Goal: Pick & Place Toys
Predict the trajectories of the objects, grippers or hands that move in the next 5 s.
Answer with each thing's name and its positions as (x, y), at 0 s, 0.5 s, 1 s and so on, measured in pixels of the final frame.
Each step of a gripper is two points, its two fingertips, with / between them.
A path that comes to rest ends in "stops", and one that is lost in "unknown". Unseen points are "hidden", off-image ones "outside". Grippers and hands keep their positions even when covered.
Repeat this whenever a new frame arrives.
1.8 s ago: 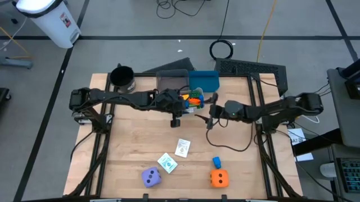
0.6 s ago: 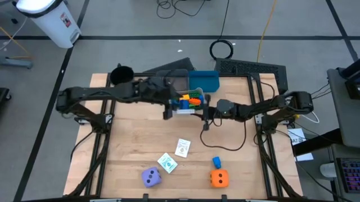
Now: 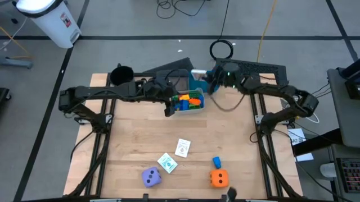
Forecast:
white packet with grey print: (200, 75) (200, 78) (202, 79) (203, 80) (205, 82) (207, 84) stops
white packet with grey print: (183, 148) (183, 148) (183, 148) (183, 148) (183, 148) (183, 148) (183, 148) (183, 147) (188, 142) (196, 132) (198, 132)
white packet with teal print: (167, 163) (167, 163) (167, 163) (167, 163) (167, 163) (167, 163) (167, 163) (172, 162) (179, 154) (186, 141) (186, 140)
robot's left gripper: (180, 94)/(182, 101) (183, 91)/(185, 98) (182, 91)/(184, 98) (182, 91)/(184, 99) (182, 91)/(184, 99) (182, 97)/(184, 103) (184, 134)/(183, 141) (167, 161)/(164, 167) (179, 143)/(178, 146) (185, 133)/(186, 136) (191, 131)/(192, 135)
robot's right gripper: (201, 78)/(202, 77) (202, 79)/(203, 78) (201, 82)/(202, 81) (201, 82)/(204, 79) (202, 77)/(208, 73) (202, 81)/(207, 75) (203, 106)/(205, 98) (203, 120)/(203, 112) (204, 124)/(204, 116) (205, 126)/(204, 118) (197, 134)/(196, 126)

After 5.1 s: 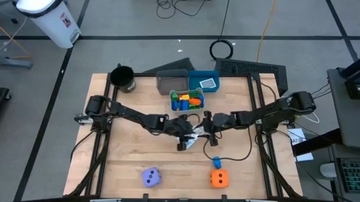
white packet with grey print: (199, 132) (196, 132) (200, 133) (205, 134) (206, 135) (206, 136) (206, 135) (206, 135) (206, 134) stops
robot's left gripper: (195, 133)/(195, 137) (191, 121)/(192, 125) (191, 121)/(192, 125) stops
robot's right gripper: (197, 136)/(196, 128) (197, 137)/(194, 126) (201, 135)/(198, 125) (207, 139)/(205, 128) (206, 137)/(203, 126) (205, 136)/(202, 124) (208, 141)/(204, 130) (211, 141)/(207, 130) (201, 144)/(199, 131) (199, 150)/(195, 136) (203, 138)/(201, 124)

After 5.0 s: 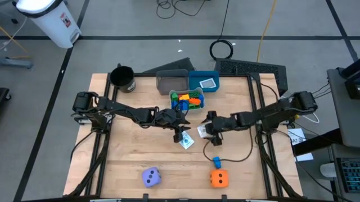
white packet with grey print: (205, 131) (205, 129) (208, 115) (210, 97) (209, 79) stops
robot's left gripper: (190, 123)/(191, 128) (190, 124)/(190, 128) (190, 124)/(190, 128) (190, 123)/(191, 128) (190, 123)/(191, 128) (190, 123)/(191, 127) (190, 123)/(191, 127) (195, 129)/(194, 141) (192, 135)/(187, 149) (188, 135)/(183, 148) (189, 135)/(185, 145)
robot's right gripper: (203, 138)/(201, 124) (206, 135)/(205, 123) (206, 132)/(205, 121) (205, 101)/(209, 90) (204, 82)/(210, 73) (205, 82)/(213, 72) (202, 86)/(208, 74) (204, 100)/(209, 85) (204, 107)/(207, 92) stops

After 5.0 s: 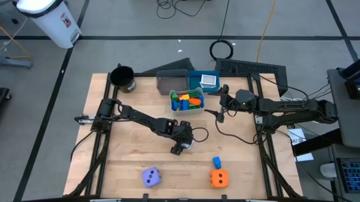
white packet with teal print: (185, 140) (189, 126) (189, 115) (189, 110) (189, 110) (188, 109) (198, 89) (206, 75) (206, 79) (206, 81) (205, 84)
robot's left gripper: (189, 135)/(185, 145) (192, 124)/(191, 136) (189, 102)/(190, 115) (191, 104)/(191, 114) (191, 103)/(191, 114) (188, 106)/(192, 121) (172, 100)/(179, 113) (165, 96)/(173, 106) (165, 95)/(173, 105) (168, 98)/(175, 109) (172, 124)/(174, 136)
robot's right gripper: (205, 109)/(208, 94) (205, 109)/(208, 94) (202, 114)/(203, 101) (192, 115)/(193, 102) (189, 113)/(190, 107) (191, 112)/(191, 110) (198, 92)/(199, 90) (209, 78)/(210, 77) (205, 78)/(208, 75) (203, 80)/(207, 76) (201, 103)/(203, 95)

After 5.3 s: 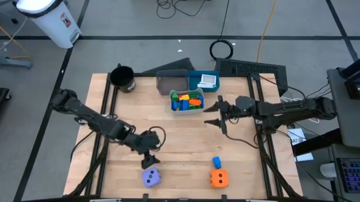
purple foam die: (151, 177) (152, 178) (154, 181) (162, 169) (179, 116) (190, 84) hidden hidden hidden hidden hidden
robot's left gripper: (159, 149)/(161, 161) (149, 165)/(153, 178) (150, 171)/(153, 183) (164, 174)/(164, 180) (184, 126)/(184, 134) (172, 63)/(178, 69) (164, 63)/(170, 67) (164, 75)/(169, 79) (165, 80)/(169, 85) (164, 80)/(169, 87) (166, 81)/(172, 90)
robot's right gripper: (204, 119)/(204, 110) (206, 132)/(204, 123) (205, 130)/(204, 121) (205, 130)/(204, 121) (205, 130)/(204, 121) (205, 130)/(204, 121) (204, 125)/(203, 115) (204, 122)/(203, 113) stops

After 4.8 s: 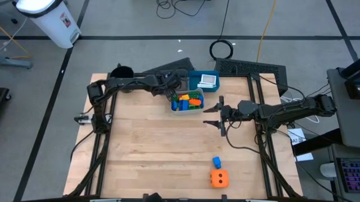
orange foam die: (219, 178) (219, 178) (219, 178) (219, 178) (219, 178) (219, 180) (219, 182) (217, 184) (211, 175) (201, 140) (195, 118)
robot's left gripper: (164, 81)/(170, 89) (167, 81)/(174, 89) (170, 99)/(175, 109) (169, 100)/(174, 110) (168, 101)/(174, 110) (168, 101)/(174, 110) (168, 101)/(174, 110) (167, 101)/(173, 110) (169, 100)/(175, 108) (177, 106)/(181, 115) (183, 109)/(185, 119)
robot's right gripper: (204, 121)/(203, 112) (204, 122)/(203, 111) (206, 132)/(204, 120) (209, 156)/(202, 140) (221, 179)/(216, 166) (219, 179)/(216, 166) (220, 185)/(218, 173) (220, 187)/(217, 181) (215, 177)/(210, 170) (198, 134)/(198, 126) (200, 117)/(202, 110)

